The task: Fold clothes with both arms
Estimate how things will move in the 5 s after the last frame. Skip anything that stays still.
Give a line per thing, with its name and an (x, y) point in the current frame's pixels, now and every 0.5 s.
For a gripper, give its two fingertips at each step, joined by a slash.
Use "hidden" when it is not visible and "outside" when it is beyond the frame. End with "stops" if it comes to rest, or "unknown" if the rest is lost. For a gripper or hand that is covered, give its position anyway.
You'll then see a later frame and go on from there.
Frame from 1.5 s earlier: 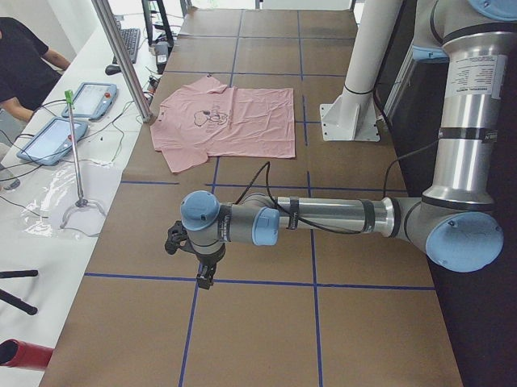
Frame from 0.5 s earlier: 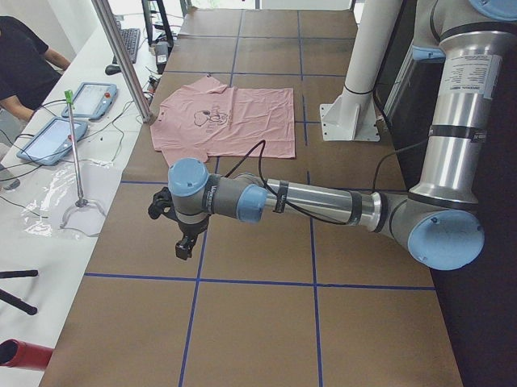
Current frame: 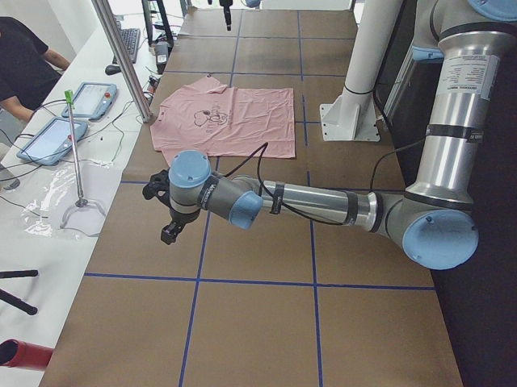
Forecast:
robot's left gripper: (173, 239)/(192, 217) (173, 224)/(191, 204) (171, 217)/(188, 196) (169, 215)/(186, 193) stops
robot's right gripper: (230, 33)/(228, 26) (214, 54)/(214, 48) (209, 68)/(209, 60) (209, 76)/(208, 68) (210, 80)/(209, 71) (211, 81)/(210, 73) (211, 80)/(210, 77) (208, 77)/(208, 77) (203, 81)/(203, 81) (200, 94)/(200, 94) (201, 99)/(200, 96)

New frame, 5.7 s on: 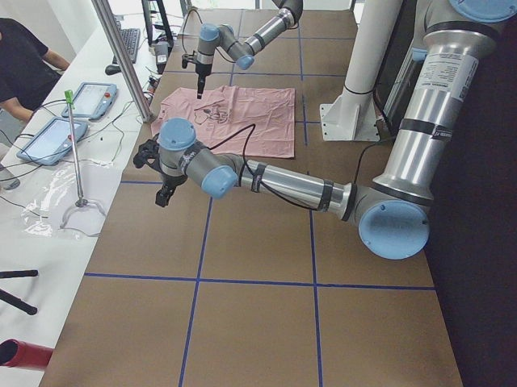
robot's left gripper: (166, 202)/(180, 181) (177, 176)/(183, 156) (176, 167)/(180, 150) (173, 172)/(177, 157) (171, 174)/(175, 160) (174, 175)/(178, 162) (174, 174)/(177, 165) (174, 163)/(174, 163) (180, 137)/(180, 136) (187, 121)/(187, 121) (189, 122)/(189, 115)
robot's right gripper: (200, 99)/(202, 90) (212, 73)/(216, 64) (225, 56)/(228, 49) (230, 52)/(232, 44) stops

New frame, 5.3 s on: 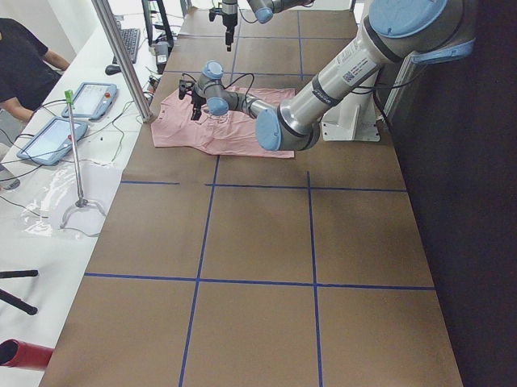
robot's left gripper: (193, 120)/(193, 106) (212, 124)/(213, 107) (232, 126)/(234, 109) (238, 128)/(239, 111) (239, 128)/(240, 111) (240, 127)/(241, 110) (240, 126)/(242, 109) (240, 126)/(242, 109) (240, 125)/(242, 109) (255, 130)/(253, 113) (281, 141)/(276, 126)
robot's right gripper: (230, 53)/(233, 45) (245, 58)/(247, 51) (267, 76)/(270, 69) (287, 92)/(289, 84) (291, 93)/(293, 85) (291, 95)/(293, 86) (289, 94)/(292, 85) (290, 93)/(291, 89) (291, 91)/(291, 91) (289, 88)/(289, 88) (288, 85)/(288, 85)

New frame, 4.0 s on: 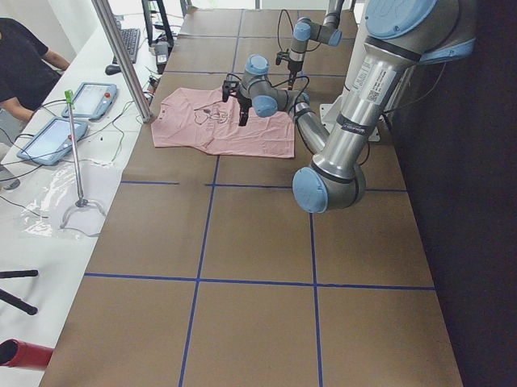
pink T-shirt: (226, 121) (226, 121) (226, 121) (226, 121) (226, 121) (226, 121) (226, 121) (226, 121) (226, 121) (236, 121) (248, 120)
robot's left gripper: (240, 126)/(242, 109) (253, 129)/(251, 112) (280, 140)/(274, 125) (288, 154)/(281, 141) (291, 161)/(283, 148) (296, 163)/(288, 150) (296, 160)/(290, 151) (293, 155)/(292, 152) (292, 151)/(292, 150) (293, 149)/(293, 149) (306, 142)/(306, 142)
robot's right gripper: (291, 91)/(291, 91) (290, 88)/(290, 88) (288, 85)/(288, 85) (287, 85)/(287, 85) (287, 85)/(287, 85) (286, 85)/(287, 85) (286, 85)/(287, 84) (286, 84)/(286, 84) (286, 85)/(286, 84) (288, 84)/(288, 84) (294, 77)/(294, 77)

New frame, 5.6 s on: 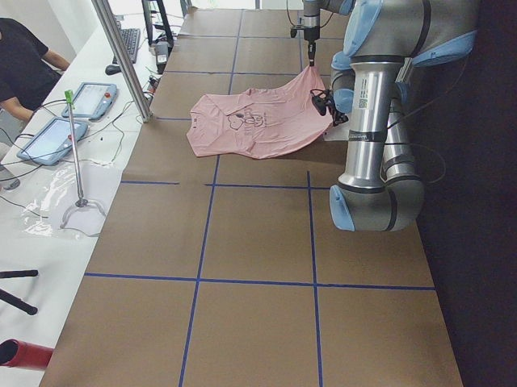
pink T-shirt: (262, 120) (253, 122) (244, 123) (236, 124) (231, 124) stops
robot's left gripper: (334, 126)/(334, 125) (313, 120)/(313, 119) (264, 126)/(263, 126) (226, 137)/(226, 137) (213, 150)/(213, 150) (208, 153)/(208, 153) (207, 148)/(207, 148) (208, 151)/(206, 146) (210, 151)/(205, 135) (215, 135)/(209, 118) (216, 132)/(211, 115)
robot's right gripper: (312, 67)/(312, 67) (300, 68)/(300, 68) (257, 69)/(257, 69) (226, 76)/(226, 76) (213, 82)/(213, 82) (209, 84)/(209, 84) (208, 85)/(208, 85) (210, 89)/(212, 86) (216, 86)/(222, 81) (236, 84)/(242, 79) (247, 91)/(252, 84)

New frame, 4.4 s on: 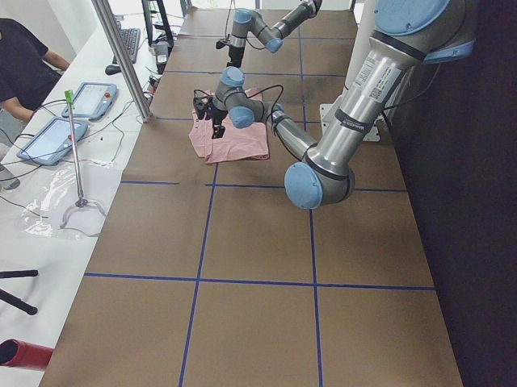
pink T-shirt: (230, 126) (230, 126) (230, 126) (230, 126) (230, 126) (237, 122) (255, 111) (274, 99) (276, 98) stops
robot's left gripper: (213, 138)/(208, 121) (216, 133)/(211, 115) (217, 131)/(211, 113) (218, 130)/(212, 113) (218, 131)/(212, 113) (218, 130)/(212, 113) (218, 129)/(212, 112) (218, 128)/(213, 111) (227, 123)/(221, 106) (264, 119)/(255, 104) (286, 133)/(276, 121)
robot's right gripper: (230, 83)/(236, 78) (245, 89)/(250, 83) (250, 93)/(255, 86) (252, 94)/(257, 88) (254, 94)/(256, 91) (257, 92)/(257, 92) (272, 80)/(273, 80) (312, 75)/(312, 75) (321, 78)/(322, 75) (294, 70)/(297, 66) (274, 63)/(277, 60)

